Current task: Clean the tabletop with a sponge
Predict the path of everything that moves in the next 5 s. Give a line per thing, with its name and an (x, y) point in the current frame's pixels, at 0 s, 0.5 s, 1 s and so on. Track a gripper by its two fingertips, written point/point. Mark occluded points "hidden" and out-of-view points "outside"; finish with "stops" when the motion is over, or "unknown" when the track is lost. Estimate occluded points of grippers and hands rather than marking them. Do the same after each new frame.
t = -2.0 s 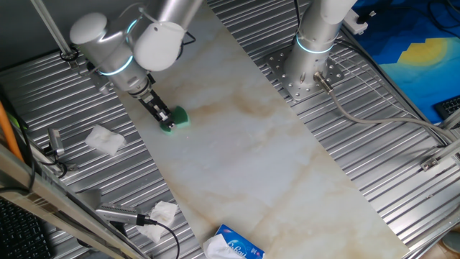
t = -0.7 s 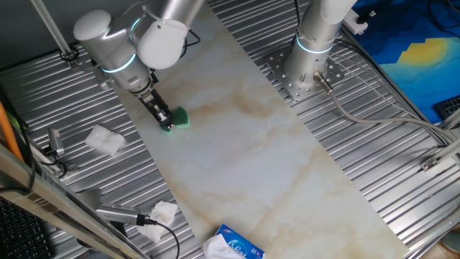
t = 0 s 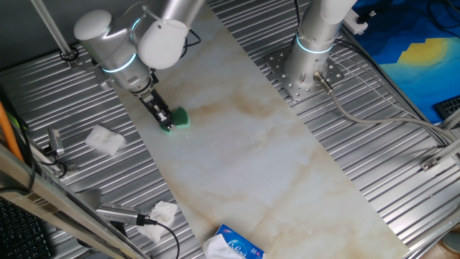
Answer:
green sponge: (174, 121) (174, 120) (176, 119) (178, 119) (179, 121) (181, 123) (182, 126) (185, 132) (188, 138) (191, 144) (193, 147)
gripper: (173, 127)/(171, 122) (173, 126)/(171, 121) (174, 126)/(171, 120) (176, 125)/(173, 120) (177, 127)/(174, 121) (179, 129)/(176, 124) (181, 133)/(178, 127) (182, 137)/(180, 131) (185, 144)/(182, 137) (188, 150)/(185, 143) (190, 153)/(188, 147)

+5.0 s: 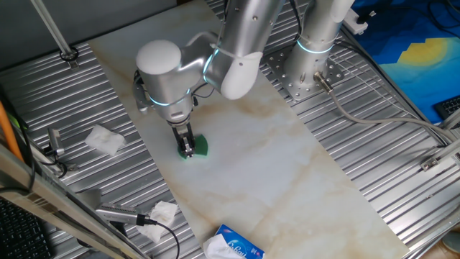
green sponge: (193, 147) (196, 151) (199, 155) (197, 158) (194, 160) (194, 160) (193, 159) (197, 155) (203, 149) (207, 146) (211, 144)
gripper: (191, 155)/(189, 148) (193, 158)/(192, 151) (196, 162)/(195, 156) (194, 164)/(193, 157) (191, 168)/(189, 161) (187, 170)/(185, 163) (190, 167)/(188, 160) (195, 162)/(193, 156) (199, 157)/(198, 151) (205, 153)/(202, 147) (210, 149)/(207, 144)

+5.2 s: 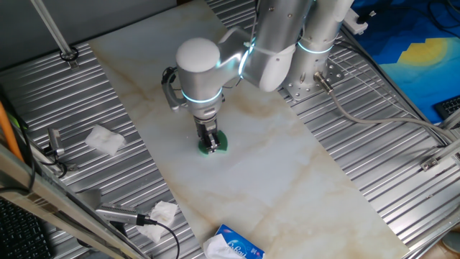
green sponge: (213, 142) (213, 139) (211, 132) (208, 125) (204, 118) (202, 115) (203, 116) (204, 117) (206, 119) (211, 125) (216, 133)
gripper: (210, 149)/(208, 144) (211, 145)/(208, 140) (209, 138)/(206, 133) (206, 131)/(203, 126) (201, 124)/(198, 120) (199, 121)/(196, 117) (200, 122)/(197, 118) (202, 124)/(199, 119) (205, 127)/(202, 123) (210, 133)/(208, 129) (216, 143)/(214, 138)

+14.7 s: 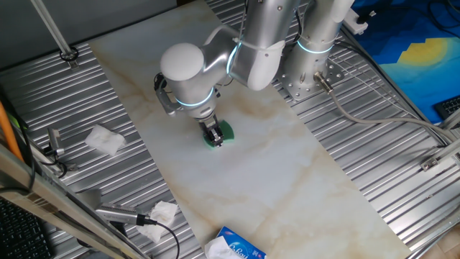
green sponge: (218, 134) (217, 132) (214, 128) (211, 125) (210, 123) (212, 124) (215, 125) (218, 127) (221, 129) stops
gripper: (217, 143)/(212, 134) (216, 140)/(211, 132) (213, 137)/(207, 128) (210, 132)/(204, 124) (208, 130)/(202, 122) (212, 134)/(207, 125) (214, 134)/(209, 126) (218, 136)/(213, 127) stops

